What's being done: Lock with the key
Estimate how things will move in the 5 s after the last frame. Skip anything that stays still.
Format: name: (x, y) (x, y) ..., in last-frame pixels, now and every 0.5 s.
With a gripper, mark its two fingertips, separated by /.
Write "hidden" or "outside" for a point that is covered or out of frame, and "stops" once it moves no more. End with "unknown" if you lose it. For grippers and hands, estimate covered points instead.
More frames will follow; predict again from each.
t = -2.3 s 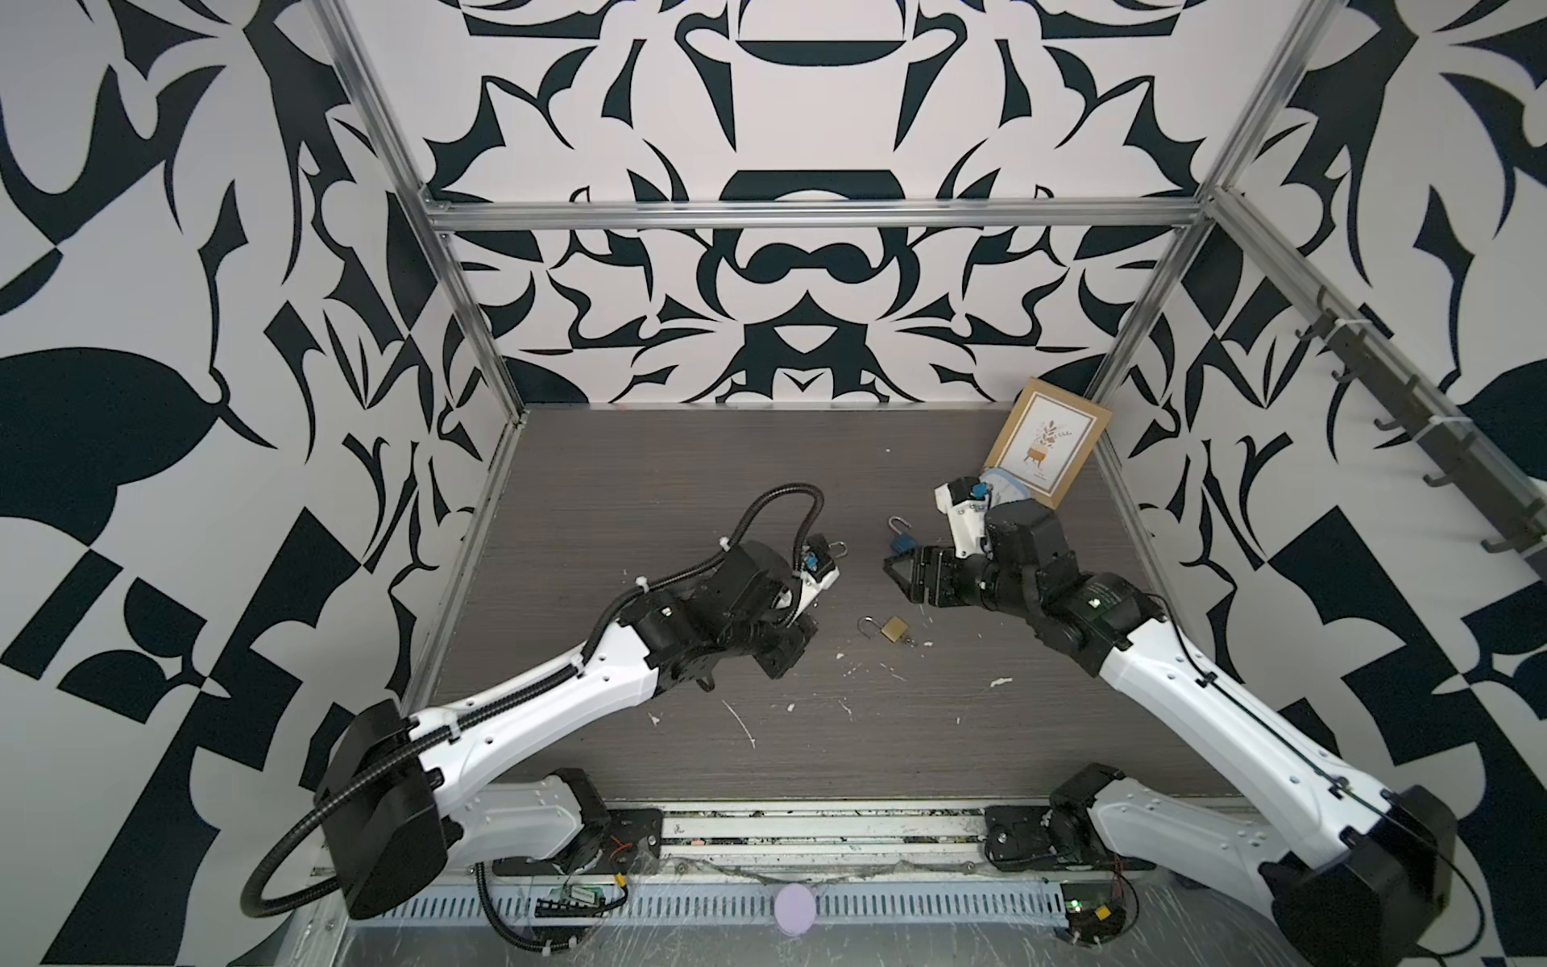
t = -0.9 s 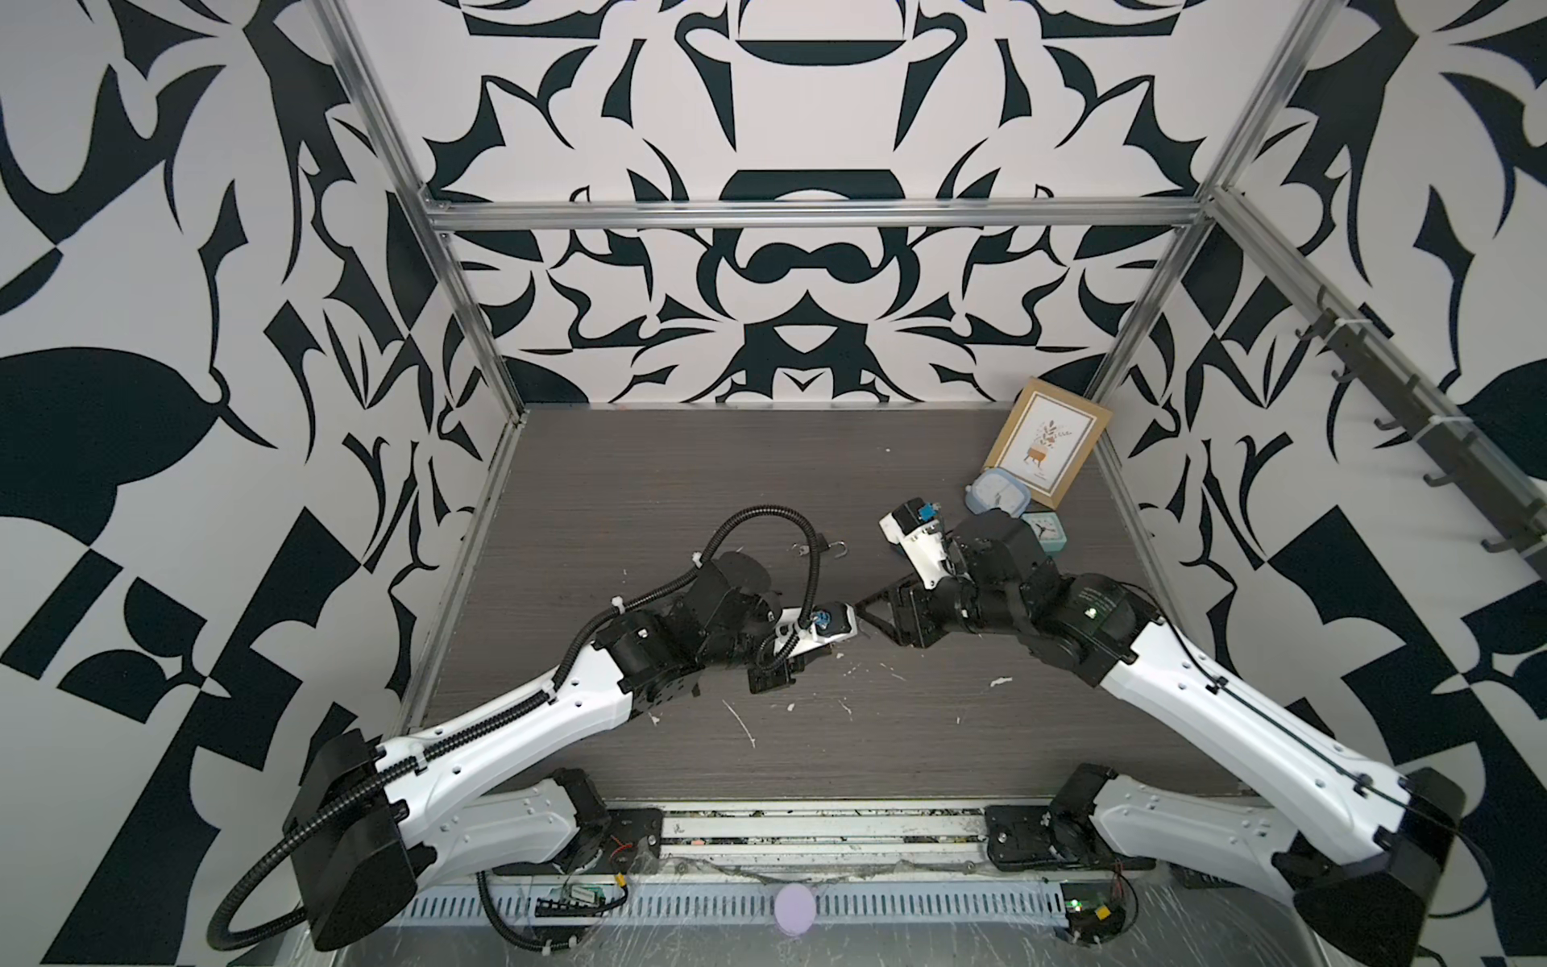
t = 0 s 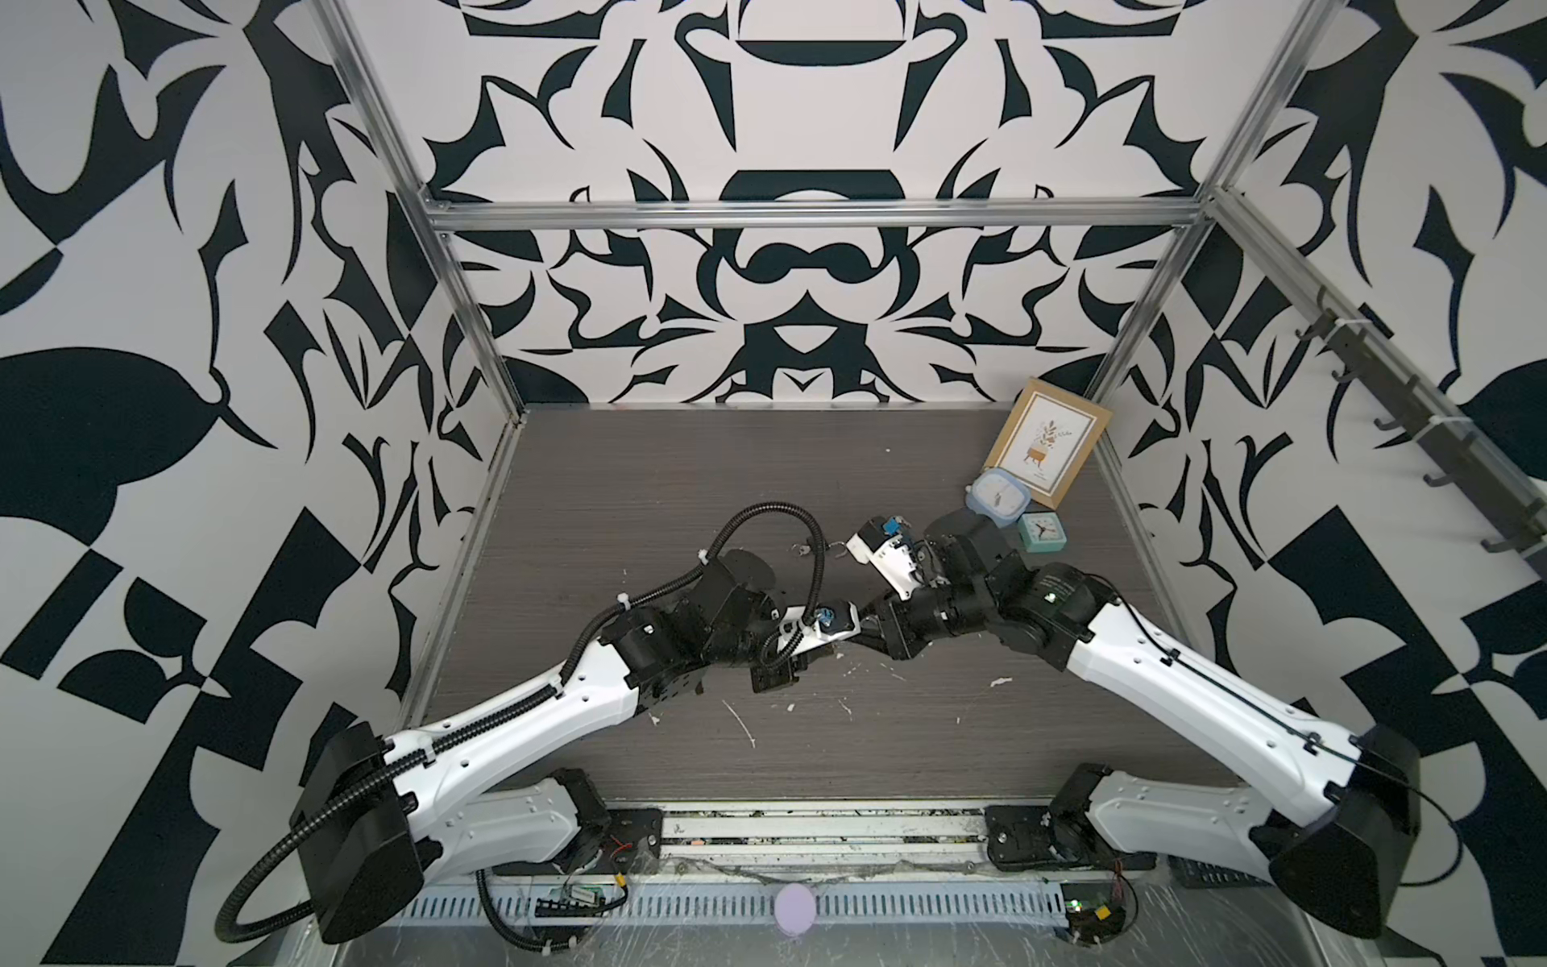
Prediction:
robot's left gripper: (826, 634)/(828, 649) (825, 635)/(828, 650) (820, 626)/(824, 641) (816, 618)/(820, 632) (814, 620)/(819, 634) (812, 622)/(818, 635) (810, 620)/(816, 632) (808, 619)/(815, 631) (808, 620)/(816, 631) (778, 580)/(790, 582) (774, 608)/(781, 598)
robot's right gripper: (841, 633)/(847, 629) (841, 631)/(841, 631) (834, 623)/(835, 623) (829, 615)/(829, 615) (825, 616)/(826, 615) (822, 617)/(822, 617) (817, 615)/(817, 615) (815, 613)/(816, 613) (820, 613)/(835, 609) (867, 595)/(886, 581) (825, 622)/(842, 608)

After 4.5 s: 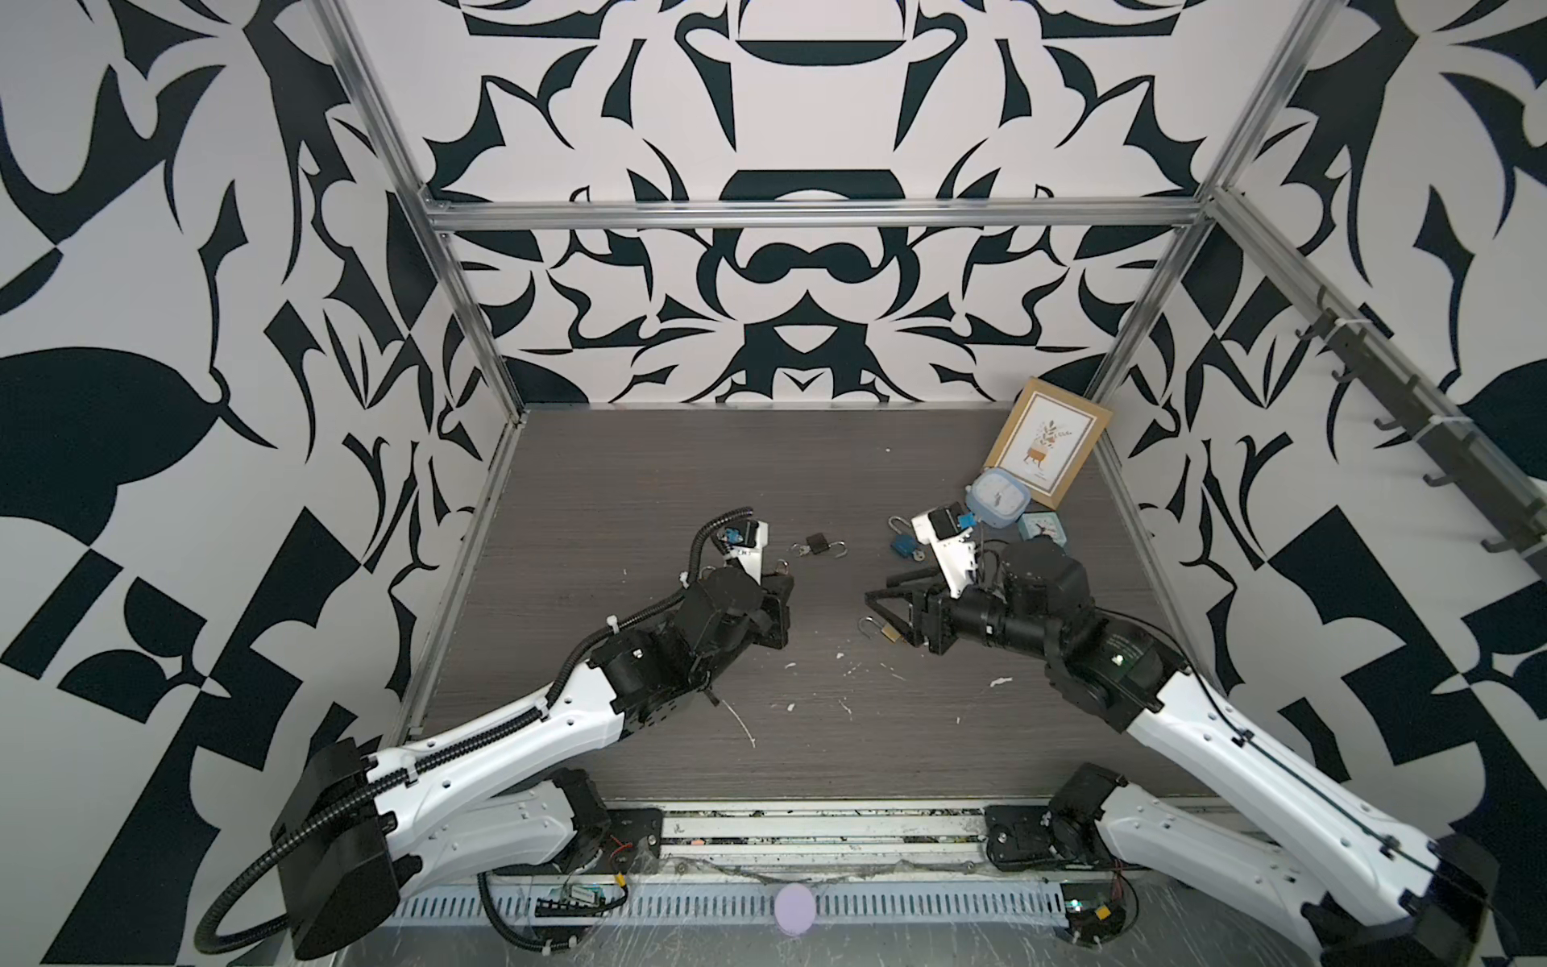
robot's left gripper: (778, 580)/(790, 582) (774, 608)/(781, 598) (775, 620)/(782, 609) (772, 617)/(778, 606) (771, 616)/(777, 605) (771, 616)/(777, 605) (770, 616)/(776, 605) (765, 609)/(772, 599) (733, 558)/(741, 548) (783, 657)/(795, 654) (787, 683)/(799, 681)
robot's right gripper: (867, 594)/(886, 581) (825, 621)/(842, 608) (798, 618)/(813, 608) (790, 620)/(799, 615) (784, 630)/(790, 626) (780, 625)/(785, 623) (782, 625)/(782, 624) (783, 625)/(783, 625) (817, 640)/(817, 640) (860, 638)/(860, 638) (864, 643)/(865, 643)

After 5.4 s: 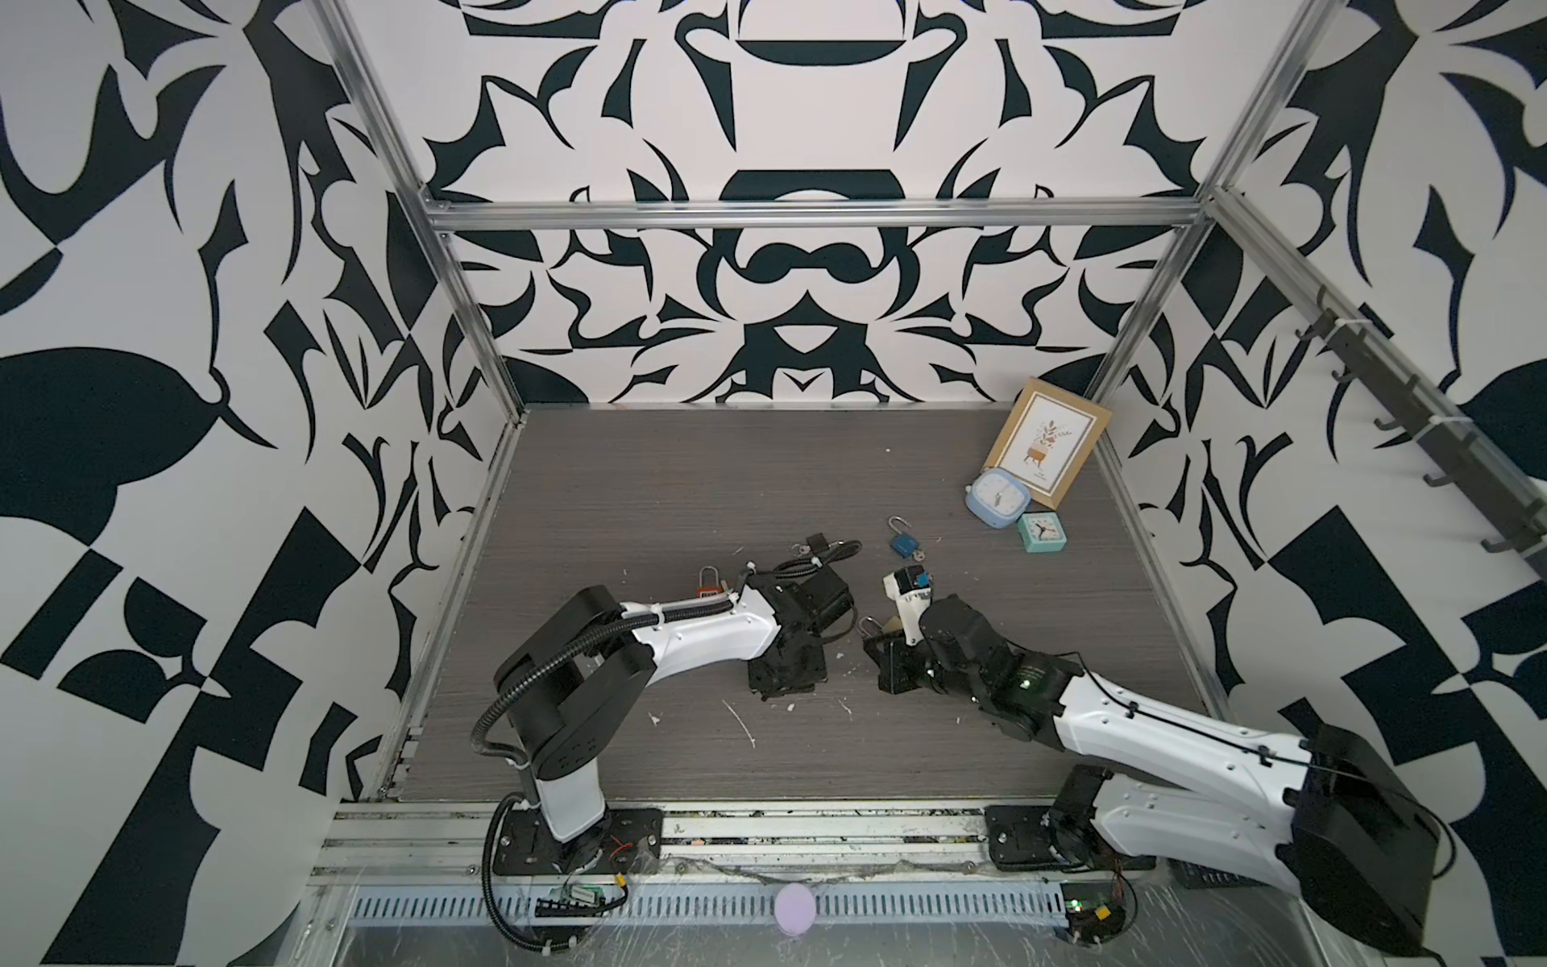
robot's left gripper: (787, 687)/(799, 685) (782, 689)/(803, 687) (770, 652)/(805, 646) (704, 581)/(744, 571) (712, 565)/(761, 561) (709, 569)/(760, 567) (702, 568)/(760, 565) (671, 577)/(734, 562) (695, 604)/(758, 587) (720, 640)/(786, 631) (724, 626)/(790, 623)
robot's right gripper: (866, 645)/(866, 645) (865, 646)/(866, 646) (862, 652)/(863, 652) (832, 667)/(833, 667) (815, 681)/(815, 681) (806, 681)/(807, 681) (800, 680)/(811, 676) (825, 595)/(866, 579) (903, 605)/(960, 597) (884, 646)/(932, 633) (874, 630)/(903, 618)

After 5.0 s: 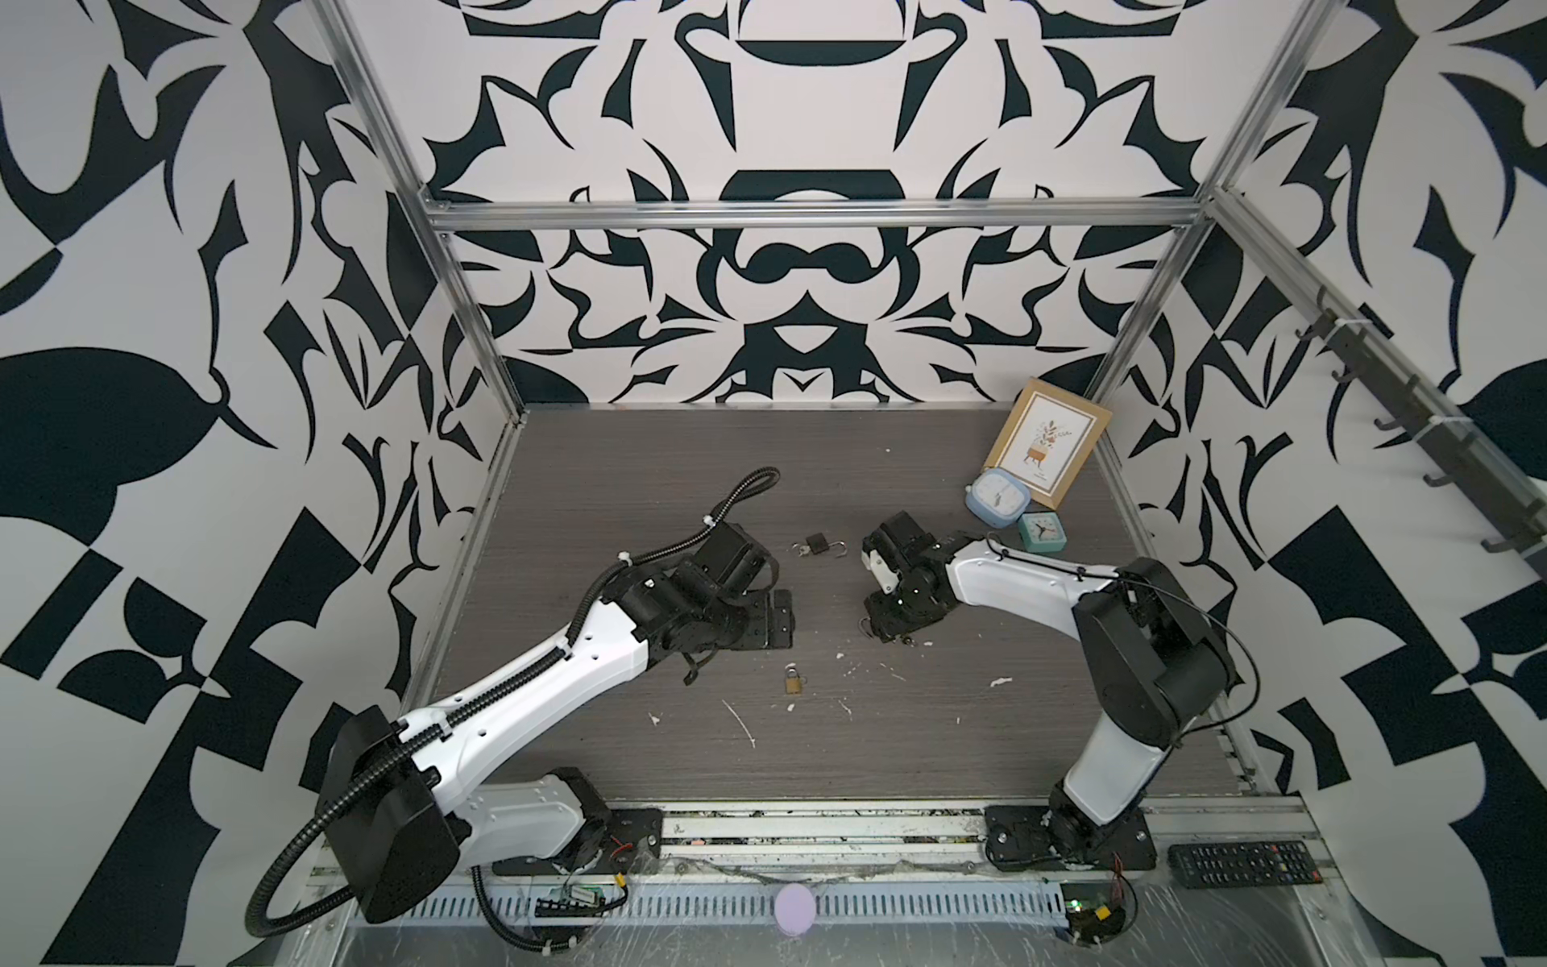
robot's left gripper: (724, 626)/(790, 623) (723, 613)/(787, 610) (711, 604)/(775, 602) (712, 607)/(775, 608) (815, 645)/(873, 653) (841, 658)/(889, 667) (835, 664)/(875, 673) (840, 659)/(877, 667) (846, 655)/(880, 662) (853, 652)/(871, 657) (844, 599)/(861, 611)
robot's right gripper: (874, 630)/(903, 618) (881, 628)/(901, 623) (859, 647)/(882, 653) (861, 611)/(911, 634) (975, 617)/(1038, 648) (987, 641)/(1053, 670) (989, 639)/(1057, 667) (990, 638)/(1057, 666) (991, 636)/(1058, 665) (991, 636)/(1058, 664) (980, 573)/(1045, 600)

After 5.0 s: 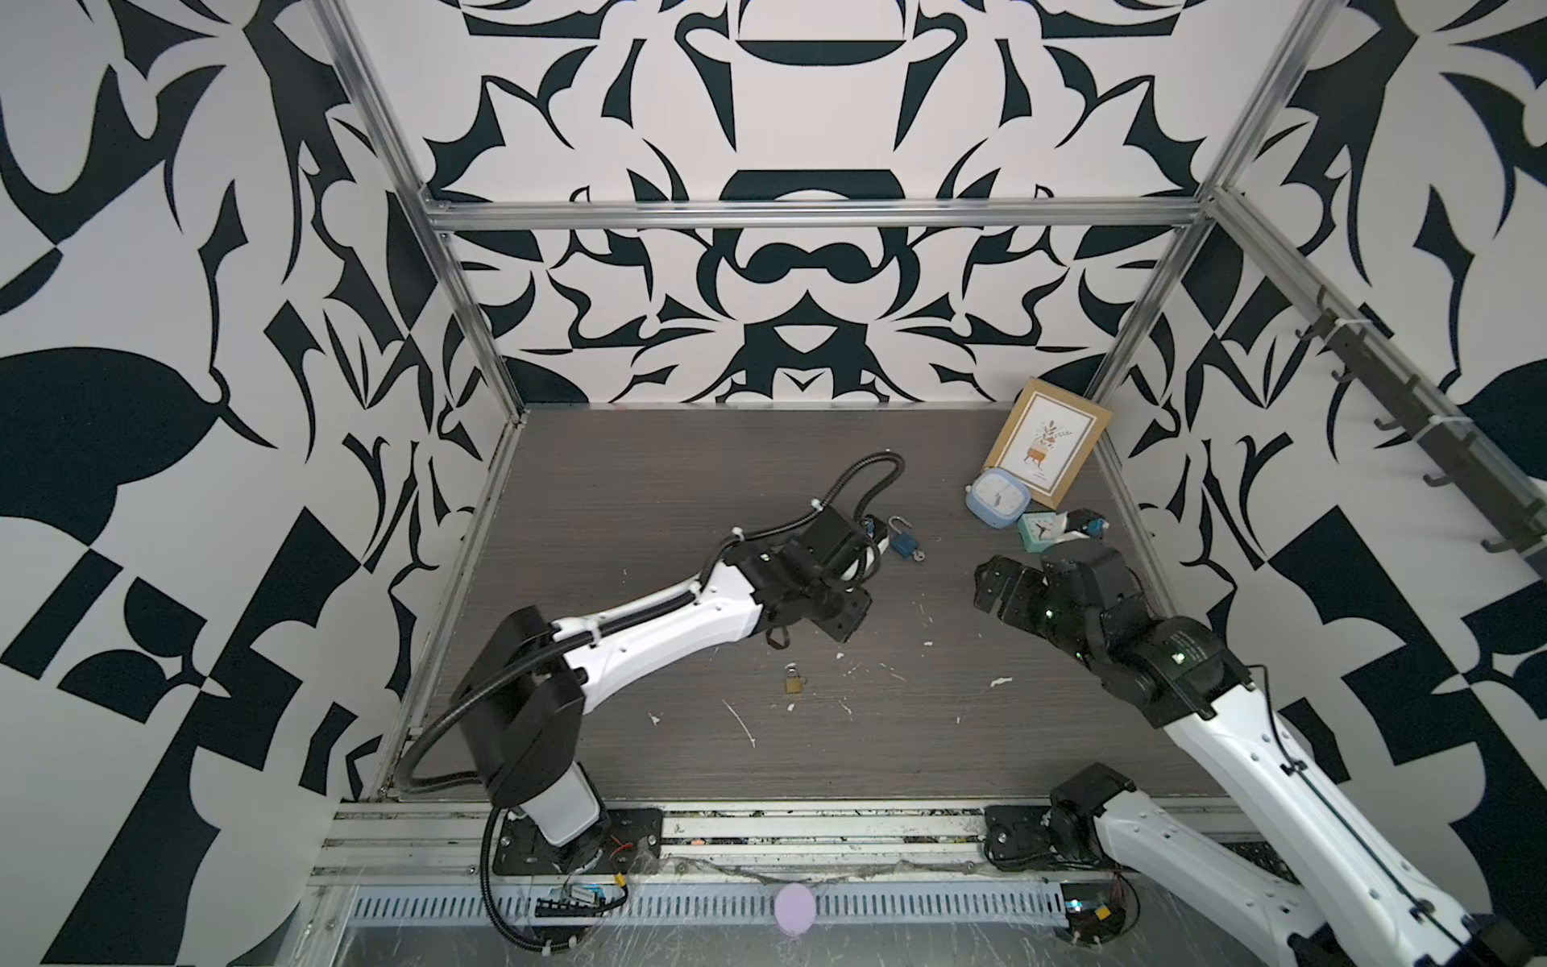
robot's left gripper: (844, 599)/(861, 611) (835, 638)/(837, 661) (840, 640)/(839, 665) (842, 633)/(843, 657) (844, 627)/(844, 651) (850, 625)/(850, 649) (849, 627)/(850, 651) (849, 626)/(851, 650) (851, 627)/(853, 651) (851, 622)/(853, 646) (850, 606)/(853, 629)
robot's right gripper: (980, 573)/(1045, 600) (904, 561)/(951, 571) (853, 594)/(895, 599) (862, 612)/(895, 616) (878, 611)/(900, 611) (868, 629)/(886, 625) (871, 630)/(883, 627) (872, 631)/(883, 629) (871, 626)/(880, 624) (872, 621)/(875, 621) (870, 610)/(872, 610)

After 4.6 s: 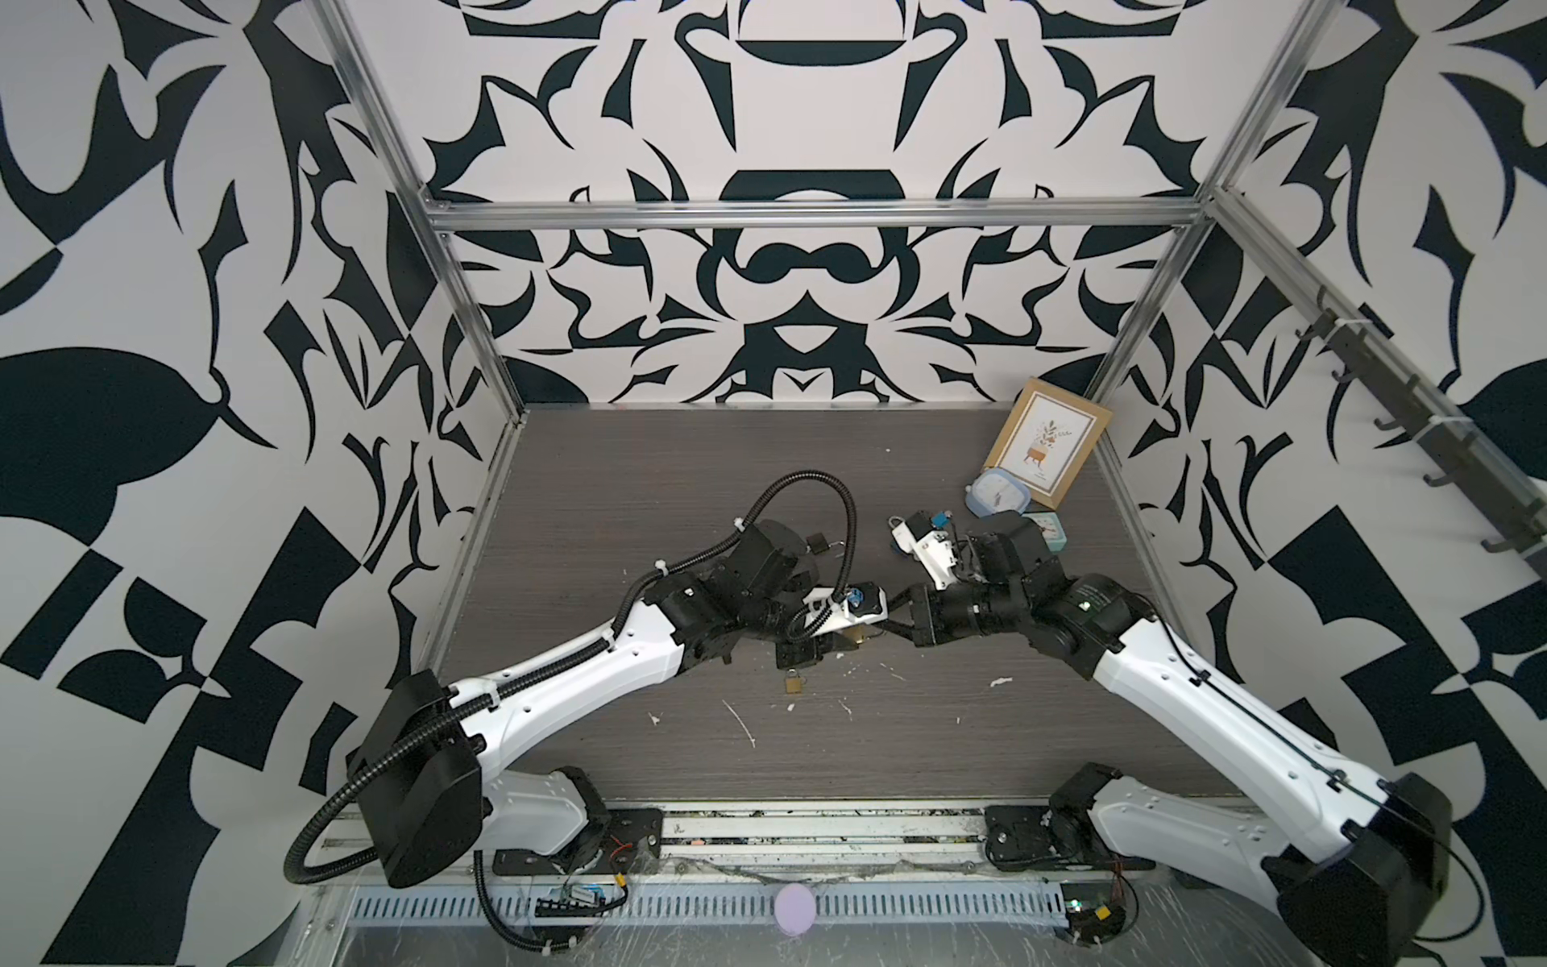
large brass padlock: (853, 633) hidden hidden hidden (844, 612) (836, 603) (826, 591) (817, 580) (812, 582) (804, 578) (795, 571)
robot's left gripper: (851, 618)/(854, 641) (849, 603)/(853, 626) (848, 596)/(853, 619) (847, 597)/(854, 620) (844, 595)/(852, 617) (835, 588)/(844, 608) (822, 578)/(832, 597) (812, 569)/(824, 586) (809, 563)/(821, 580) (804, 578)/(815, 596) (782, 569)/(797, 582)
robot's right gripper: (872, 619)/(874, 619) (869, 608)/(871, 608) (865, 598)/(867, 598) (862, 596)/(864, 596) (856, 592)/(858, 592) (847, 584)/(849, 584) (833, 576)/(834, 576) (823, 566)/(825, 566) (818, 565)/(820, 565) (814, 574)/(816, 574) (835, 575)/(856, 572)

